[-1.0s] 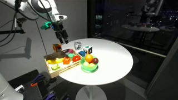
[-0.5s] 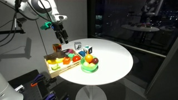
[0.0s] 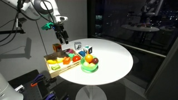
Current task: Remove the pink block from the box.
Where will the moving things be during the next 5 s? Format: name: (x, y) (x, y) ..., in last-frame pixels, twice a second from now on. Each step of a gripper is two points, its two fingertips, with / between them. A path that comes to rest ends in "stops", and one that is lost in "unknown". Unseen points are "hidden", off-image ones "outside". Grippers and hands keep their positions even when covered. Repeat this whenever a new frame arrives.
pink block: (71, 52) (71, 52) (71, 52) (71, 52) (71, 52) (71, 52) (71, 52) (70, 52) (70, 51) (71, 46) (76, 44)
gripper: (67, 44)/(62, 44) (68, 46)/(63, 45) (70, 47)/(64, 46) (70, 49)/(64, 47) (71, 50)/(66, 49) (72, 52)/(67, 50) (73, 52)/(67, 51) (72, 53)/(68, 52) (72, 51)/(68, 50) (73, 46)/(69, 45) (77, 43)/(74, 43)

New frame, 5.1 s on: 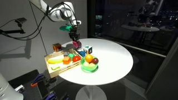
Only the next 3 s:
pink block: (76, 44) (78, 50) stops
gripper: (78, 43)/(74, 43) (80, 43)/(75, 42) (77, 46)/(72, 45) (72, 47)/(66, 45) (69, 43)/(63, 42) (65, 38)/(59, 37) (61, 33)/(55, 32)

